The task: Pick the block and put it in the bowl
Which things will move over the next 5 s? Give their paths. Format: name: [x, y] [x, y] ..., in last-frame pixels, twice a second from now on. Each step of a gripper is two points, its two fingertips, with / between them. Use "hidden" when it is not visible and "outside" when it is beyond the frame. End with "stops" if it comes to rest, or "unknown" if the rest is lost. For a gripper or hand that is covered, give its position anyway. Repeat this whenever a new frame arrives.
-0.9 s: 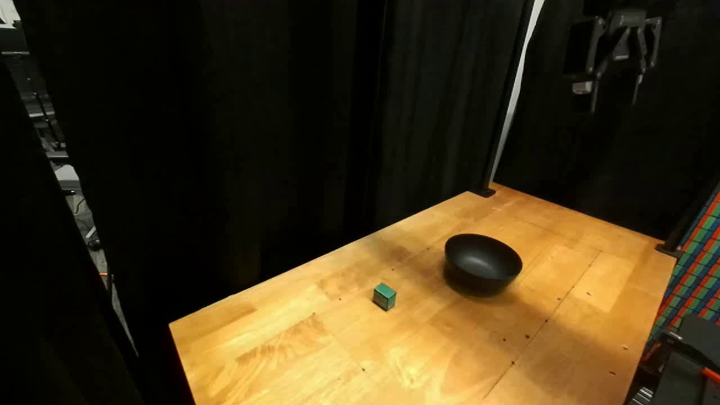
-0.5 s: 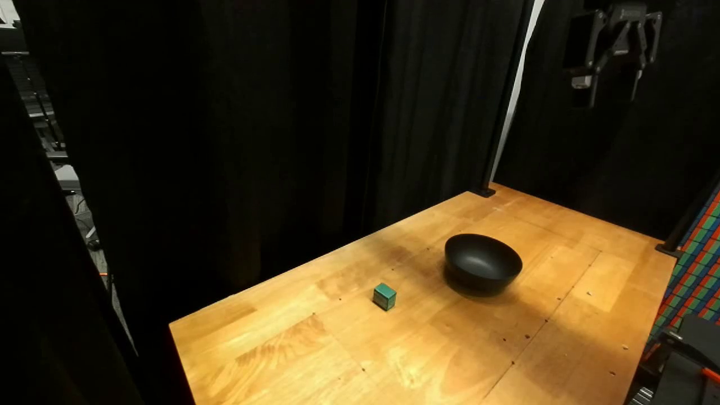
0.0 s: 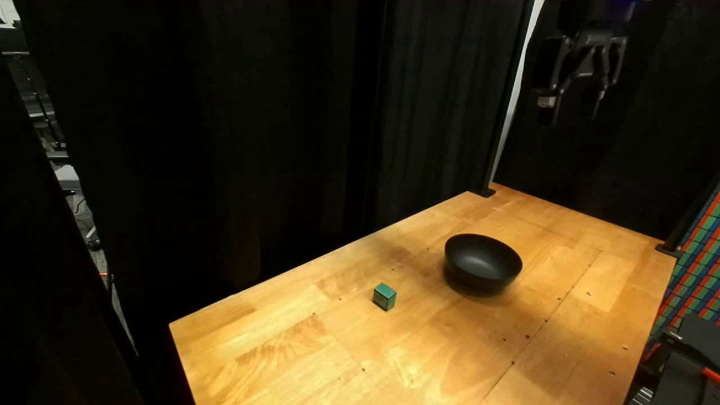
gripper: [584, 118]/[547, 125] [504, 176]/[468, 190] [459, 252]/[425, 277] [416, 272]/[380, 300] [399, 253]/[365, 276] [416, 259]/[383, 279] [420, 273]/[385, 292] [414, 277]/[377, 295] [411, 283]/[373, 300] [409, 295]/[380, 308] [400, 296]/[386, 303]

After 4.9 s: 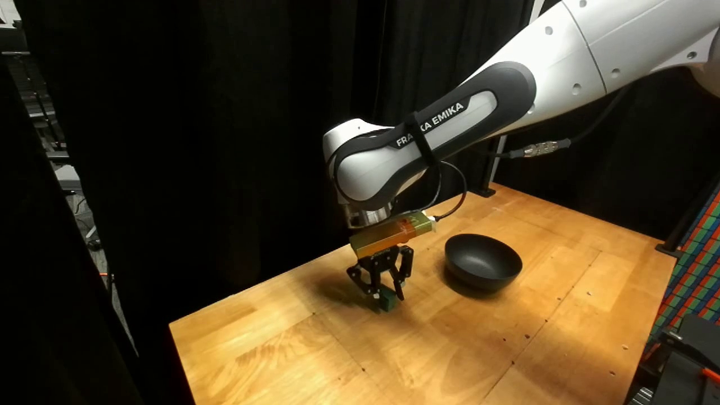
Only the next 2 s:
green block: [386, 298] [391, 256] [416, 214] [465, 211] [479, 241]
gripper: [401, 298]/[386, 305] [399, 272]/[385, 278] [428, 212]/[415, 217] [478, 209]/[464, 215] [501, 223]/[485, 230]

